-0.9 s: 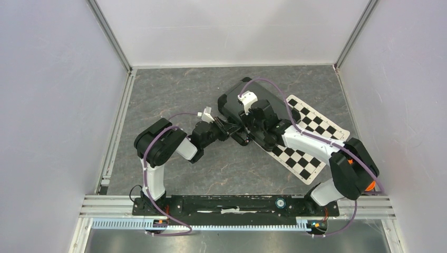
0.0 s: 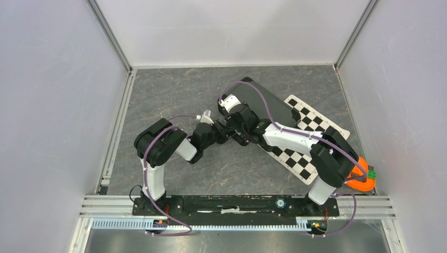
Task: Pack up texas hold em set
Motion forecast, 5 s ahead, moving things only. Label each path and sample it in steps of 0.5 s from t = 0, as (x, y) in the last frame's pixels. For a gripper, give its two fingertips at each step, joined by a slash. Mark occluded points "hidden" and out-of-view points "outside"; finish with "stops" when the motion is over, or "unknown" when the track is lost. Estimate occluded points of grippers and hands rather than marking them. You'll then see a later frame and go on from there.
robot's left gripper: (238, 131)/(238, 130) (239, 129)/(239, 129) (241, 132)/(241, 132) (241, 133)/(241, 133) (233, 126)/(233, 126) (228, 123)/(228, 123) (236, 130)/(236, 130) (236, 134)/(236, 134) (237, 131)/(237, 131) stops
robot's right gripper: (240, 123)/(249, 116) (240, 123)/(249, 116) (248, 125)/(258, 119) (250, 125)/(259, 120) (250, 125)/(259, 120) (253, 125)/(262, 120) (255, 123)/(264, 119) (258, 121)/(267, 118) (261, 120)/(265, 119) stops

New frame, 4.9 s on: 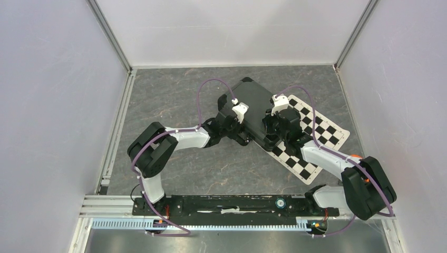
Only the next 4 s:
robot's left gripper: (239, 129)/(239, 129) (239, 130)/(239, 130) (240, 128)/(240, 128) (243, 126)/(243, 126) (244, 125)/(244, 125) (223, 114)/(239, 120) (163, 122)/(182, 119) (154, 130)/(173, 127) (157, 121)/(175, 120)
robot's right gripper: (263, 119)/(266, 119) (263, 120)/(265, 119) (263, 119)/(265, 119) (263, 119)/(265, 118) (263, 118)/(265, 118) (268, 114)/(278, 112) (309, 131)/(329, 137) (306, 125)/(325, 127) (301, 123)/(321, 123)

